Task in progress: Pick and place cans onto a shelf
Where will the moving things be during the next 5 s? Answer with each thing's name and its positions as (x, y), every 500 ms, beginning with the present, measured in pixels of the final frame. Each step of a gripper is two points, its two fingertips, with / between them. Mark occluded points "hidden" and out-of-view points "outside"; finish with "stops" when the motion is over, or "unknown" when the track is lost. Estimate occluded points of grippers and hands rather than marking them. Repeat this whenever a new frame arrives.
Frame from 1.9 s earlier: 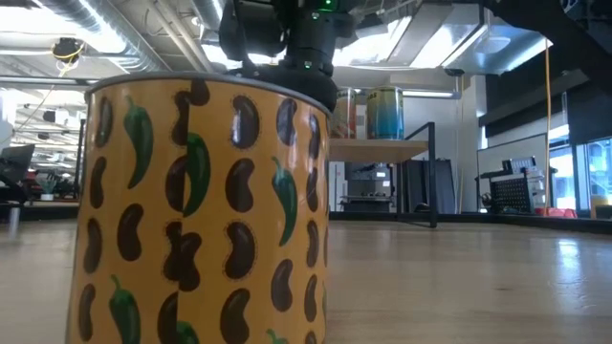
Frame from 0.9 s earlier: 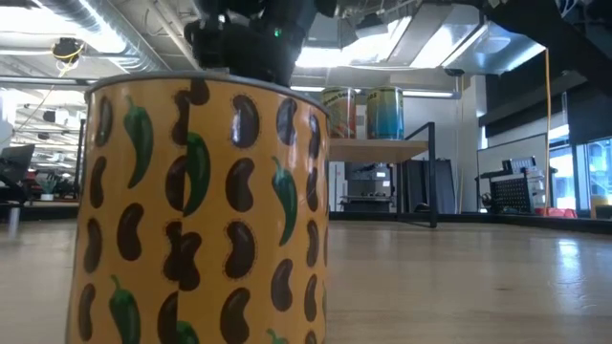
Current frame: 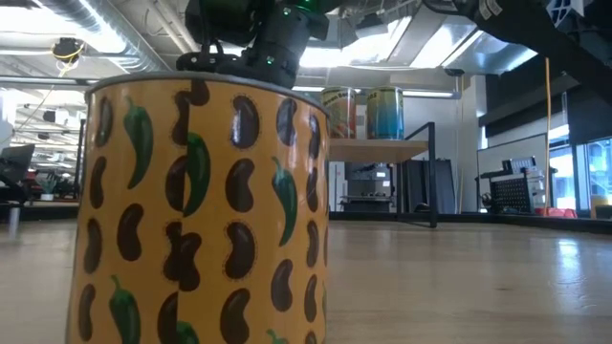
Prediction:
yellow can with bean and chili pattern: (201, 212) (201, 212) (201, 212) (201, 212) (201, 212) (201, 212) (201, 212) (201, 212) (201, 212) (201, 212) (181, 195)
robot's left gripper: outside outside outside outside outside outside (246, 17)/outside (257, 60)/(254, 37) (234, 76)/(228, 55) (220, 124)/(215, 109) (201, 184)/(194, 171)
robot's right gripper: (230, 180)/(231, 181) (209, 108)/(211, 111) (231, 27)/(232, 31) outside outside outside stops

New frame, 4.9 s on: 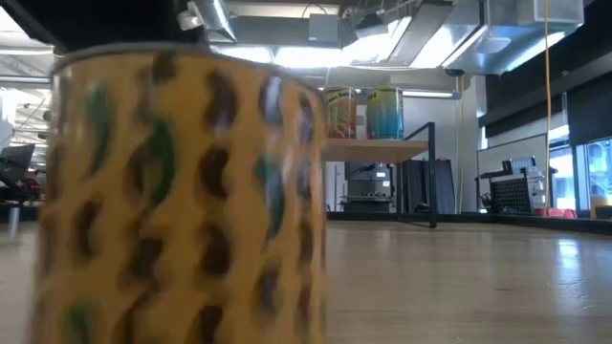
yellow can with bean and chili pattern: (182, 201) (180, 170) (210, 117) (240, 63) (271, 10) (251, 58) (254, 95) (254, 108) (253, 122) (252, 133) (251, 133)
robot's left gripper: (206, 174)/(199, 160) (198, 197)/(198, 195) outside outside outside (246, 50)/(246, 50) (251, 88)/(251, 88) (251, 121)/(251, 121) (249, 132)/(250, 132) (248, 128)/(250, 128) (256, 87)/(258, 85)

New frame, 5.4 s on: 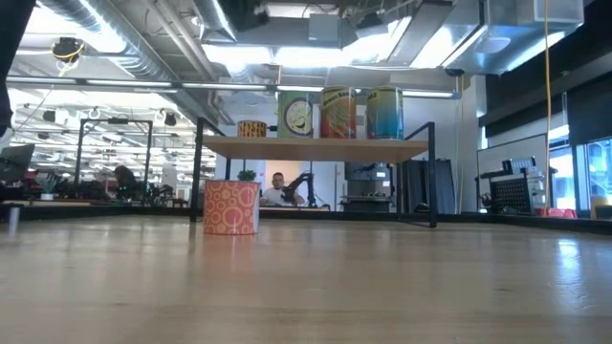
orange can with circle pattern: (231, 207) (231, 207) (231, 207) (232, 207) (231, 207) (224, 180) (242, 80) (241, 99) (244, 124) stops
robot's left gripper: (240, 31)/(237, 26) (255, 39)/(252, 34) (233, 150)/(229, 148) (226, 184)/(222, 184) (216, 201)/(212, 202) (224, 160)/(224, 160) (237, 48)/(237, 48) (243, 84)/(243, 84) (244, 113)/(244, 113) (244, 113)/(244, 112) (244, 104)/(243, 104)

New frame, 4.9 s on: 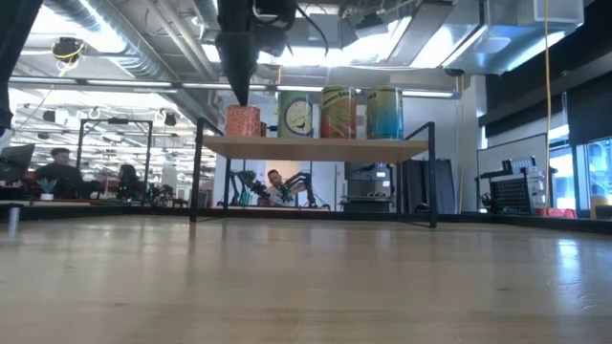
robot's left gripper: (243, 106)/(243, 106) (247, 72)/(247, 72) outside outside outside outside outside outside (155, 29)/(155, 29) (154, 54)/(154, 54) (149, 52)/(149, 52)
robot's right gripper: outside outside outside outside outside outside outside (512, 5)/(512, 5) (520, 7)/(520, 7) (507, 33)/(507, 33) (506, 71)/(506, 71)

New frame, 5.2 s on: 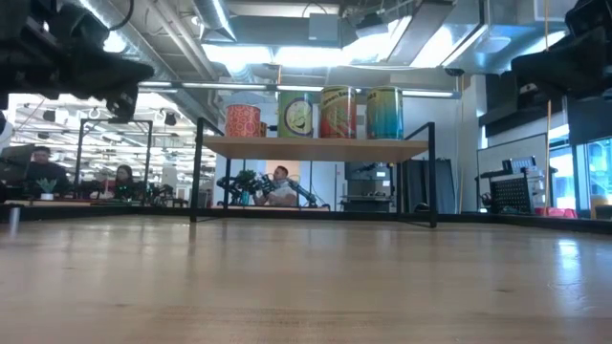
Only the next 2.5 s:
robot's left gripper: (150, 69)/(150, 69) (156, 86)/(156, 86) stops

